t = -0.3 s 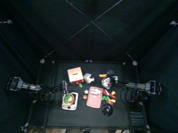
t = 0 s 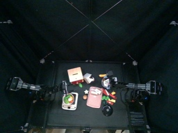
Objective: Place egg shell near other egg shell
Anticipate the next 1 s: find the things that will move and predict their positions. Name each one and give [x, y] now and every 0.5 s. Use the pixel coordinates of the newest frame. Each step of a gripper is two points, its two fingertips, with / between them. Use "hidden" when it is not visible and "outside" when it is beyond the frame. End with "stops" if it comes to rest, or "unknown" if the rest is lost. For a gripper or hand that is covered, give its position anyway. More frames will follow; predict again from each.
brown egg shell half: hidden [90, 98] [85, 99]
right gripper: [105, 84]/[108, 82] [89, 99]/[91, 96] [84, 101]/[86, 98]

